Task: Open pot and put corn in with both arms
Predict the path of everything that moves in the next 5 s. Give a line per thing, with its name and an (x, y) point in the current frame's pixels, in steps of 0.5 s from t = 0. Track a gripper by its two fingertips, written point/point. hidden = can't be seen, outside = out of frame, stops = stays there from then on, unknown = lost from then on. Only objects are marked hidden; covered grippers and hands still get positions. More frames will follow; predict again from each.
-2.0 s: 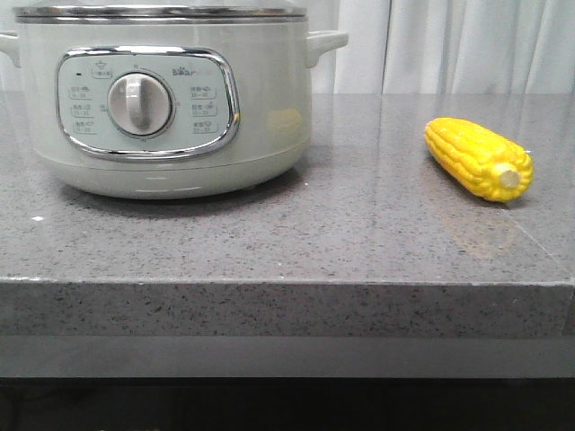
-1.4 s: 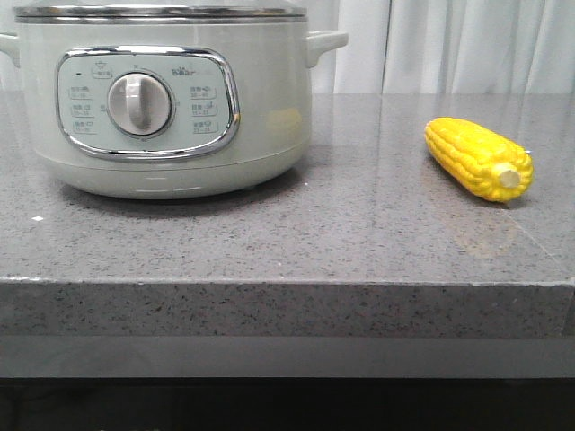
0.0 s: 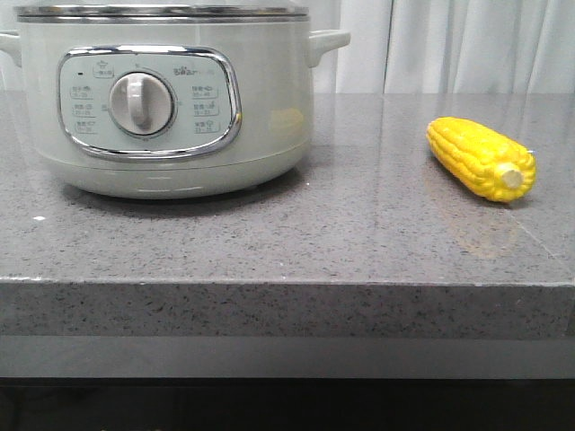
robot's right gripper: outside outside outside outside outside outside outside outside outside (567, 49)/outside (454, 129)/(512, 138)

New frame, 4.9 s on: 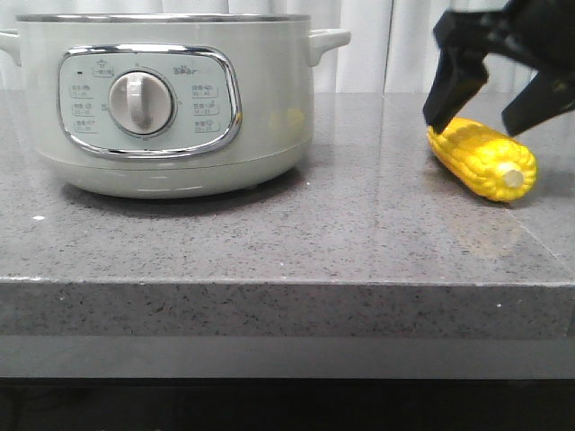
yellow corn cob: (480, 158) (474, 136) (329, 63) (201, 13) hidden hidden hidden hidden hidden hidden hidden
robot's right gripper: (458, 112)/(519, 122) (456, 128)/(495, 135) outside (191, 7)/(229, 16) (188, 30)/(233, 39) (210, 24)/(212, 25) outside outside outside outside outside

